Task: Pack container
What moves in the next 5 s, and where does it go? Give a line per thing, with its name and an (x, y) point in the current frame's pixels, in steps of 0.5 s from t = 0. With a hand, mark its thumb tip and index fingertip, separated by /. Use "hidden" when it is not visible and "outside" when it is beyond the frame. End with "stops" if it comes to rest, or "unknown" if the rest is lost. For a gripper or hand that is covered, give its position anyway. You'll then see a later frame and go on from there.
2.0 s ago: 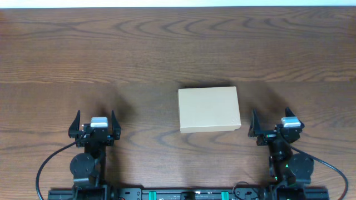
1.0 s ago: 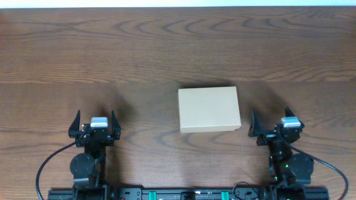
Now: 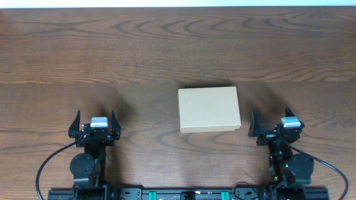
cardboard box with hinged lid: (209, 109) (209, 109) (208, 109) (200, 105) (192, 101) (189, 99) (191, 98) (189, 86) (195, 87) stops
white tape roll: hidden hidden hidden hidden hidden hidden (199, 97) (198, 97) (201, 107) stops
yellow notepad: hidden hidden hidden hidden hidden hidden (179, 98) (181, 99) (182, 107) stops
blue pen: hidden hidden hidden hidden hidden hidden hidden (183, 87) (189, 94) (194, 93) (197, 98)
small yellow tape roll: hidden hidden hidden hidden hidden hidden (174, 109) hidden hidden (179, 116) (179, 117)
hand on the left: outside outside outside outside outside outside (199, 114)/(186, 108) (192, 100)/(176, 93) (192, 100)/(171, 101) (196, 99)/(176, 94) (201, 102)/(181, 95)
hand on the right: outside outside outside outside (196, 109)/(172, 78) (200, 102)/(176, 76) (205, 90)/(181, 73) (206, 75)/(189, 64) (198, 91)/(185, 87) (197, 92)/(187, 88) (245, 80)/(239, 78)

